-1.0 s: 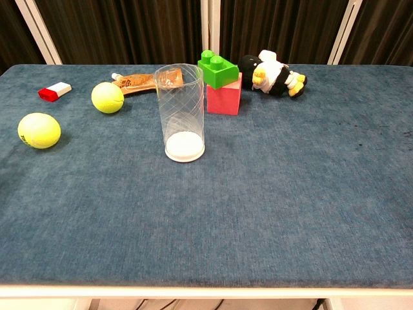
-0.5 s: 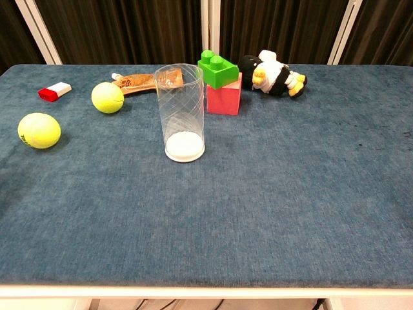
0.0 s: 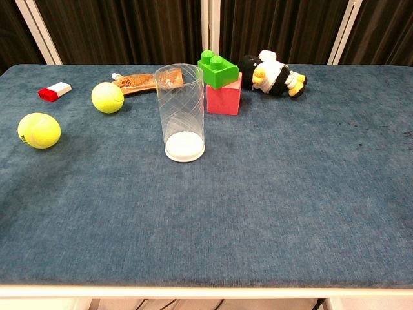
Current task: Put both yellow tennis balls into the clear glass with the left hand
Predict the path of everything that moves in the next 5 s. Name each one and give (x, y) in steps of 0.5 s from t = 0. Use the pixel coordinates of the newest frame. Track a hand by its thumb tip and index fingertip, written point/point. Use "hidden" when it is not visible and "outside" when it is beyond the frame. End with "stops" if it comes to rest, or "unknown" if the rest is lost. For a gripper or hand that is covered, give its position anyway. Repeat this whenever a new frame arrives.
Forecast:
yellow tennis ball: (39, 130) (39, 130) (39, 127) (37, 120) (37, 68) (84, 30) (139, 31) (164, 45) (175, 56) (181, 136) (179, 133)
left robot hand: outside (27, 139)/(53, 75) (39, 143)/(60, 91) (43, 134)/(54, 99) (45, 85)/(51, 49) (91, 50)/(99, 10) (146, 51)/(156, 12) (170, 63)/(179, 26) (181, 74)/(190, 39) (181, 74)/(205, 12) (107, 24)/(129, 0)

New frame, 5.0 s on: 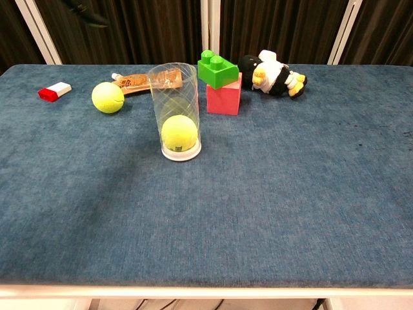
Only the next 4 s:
yellow tennis ball: (108, 98) (108, 98) (108, 98) (108, 94) (111, 68) (131, 25) (158, 35) (166, 50) (175, 63)
left robot hand: (107, 24)/(129, 0) (79, 78)/(95, 36) (98, 107)/(114, 72) (108, 110)/(120, 82) (114, 85)/(123, 54) (136, 46)/(146, 10) (161, 59)/(172, 16) (168, 69)/(182, 25) (172, 67)/(195, 6)

